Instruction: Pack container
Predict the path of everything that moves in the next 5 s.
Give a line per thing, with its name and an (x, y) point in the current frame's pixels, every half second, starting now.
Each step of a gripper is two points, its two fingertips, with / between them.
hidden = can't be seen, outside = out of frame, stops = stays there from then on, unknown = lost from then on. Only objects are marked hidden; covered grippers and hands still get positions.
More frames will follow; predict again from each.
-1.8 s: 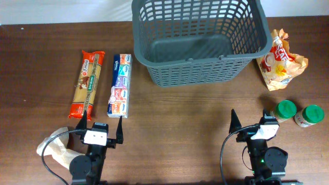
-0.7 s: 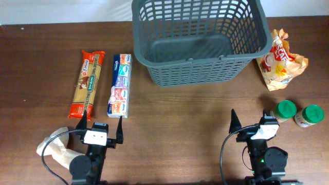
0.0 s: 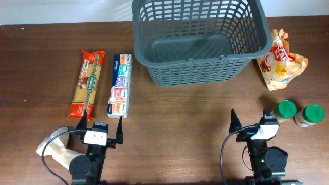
robot's right gripper: (234, 111)/(261, 110) (236, 110)/(263, 110) (236, 110)/(263, 110) (244, 105)/(274, 106) (259, 80)/(295, 81) (278, 65)/(317, 70) (317, 57)/outside (308, 73)/outside (297, 88)/(314, 112) (286, 97)/(300, 120) (288, 97)/(302, 120)

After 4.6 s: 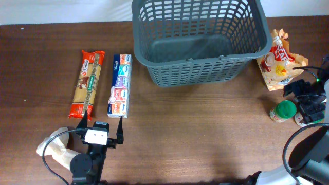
robot's right gripper: (286, 98)/(300, 121) (288, 97)/(302, 120) (288, 96)/(302, 119) (279, 101)/(294, 122) (273, 98)/(291, 118) (275, 99)/(293, 119) (276, 103)/(294, 122) (274, 104)/(293, 122) (274, 103)/(293, 121) (272, 105)/(291, 123) (272, 106)/(291, 123)

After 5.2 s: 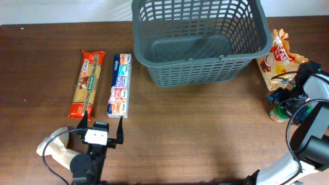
green-lidded spice jar: (283, 111) (283, 111) (283, 111) (282, 111) (286, 106) (304, 83) hidden hidden hidden (220, 37) (225, 50)
robot's right gripper: (271, 106)/(290, 123) (269, 107)/(287, 124) (268, 107)/(287, 124) (272, 110)/(283, 120) (274, 109)/(285, 119) (302, 69)/(316, 79) (267, 10)/(284, 16) (224, 2)/(241, 6) (214, 17)/(229, 19) (211, 36)/(226, 38) (217, 48)/(231, 51)

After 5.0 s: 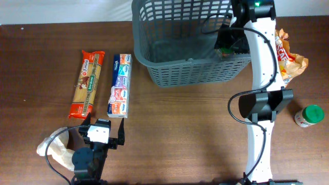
green-lidded spice jar: (225, 50) (220, 59) (218, 62) stops
robot's right gripper: (217, 48)/(231, 51) (212, 57)/(225, 60) (212, 66)/(225, 69) (208, 65)/(228, 68) (208, 51)/(230, 54) (248, 12)/(277, 22) outside outside outside (304, 104)/(316, 128) (306, 104)/(319, 128)

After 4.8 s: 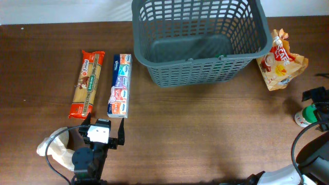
robot's right gripper: (305, 104)/(317, 128) (306, 103)/(319, 126) (309, 103)/(322, 126) (306, 105)/(319, 127) (298, 109)/(313, 131) (298, 108)/(313, 129) (297, 108)/(312, 128) (297, 108)/(312, 128) (297, 108)/(313, 128) (299, 110)/(310, 125) (299, 112)/(308, 124)

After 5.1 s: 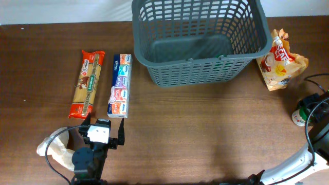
green-lidded jar with white label: (305, 115) (318, 102) (321, 46) hidden (232, 26) (213, 39) (205, 48) (205, 55) (203, 58) stops
robot's right gripper: (298, 112)/(307, 125) (312, 96)/(322, 110) (312, 32)/(327, 44) (243, 0)/(261, 5) (214, 19)/(230, 23) (204, 37)/(219, 39) (198, 46)/(212, 48) (195, 57)/(210, 58) (194, 62)/(208, 62) (194, 64)/(208, 65) (194, 65)/(208, 65)

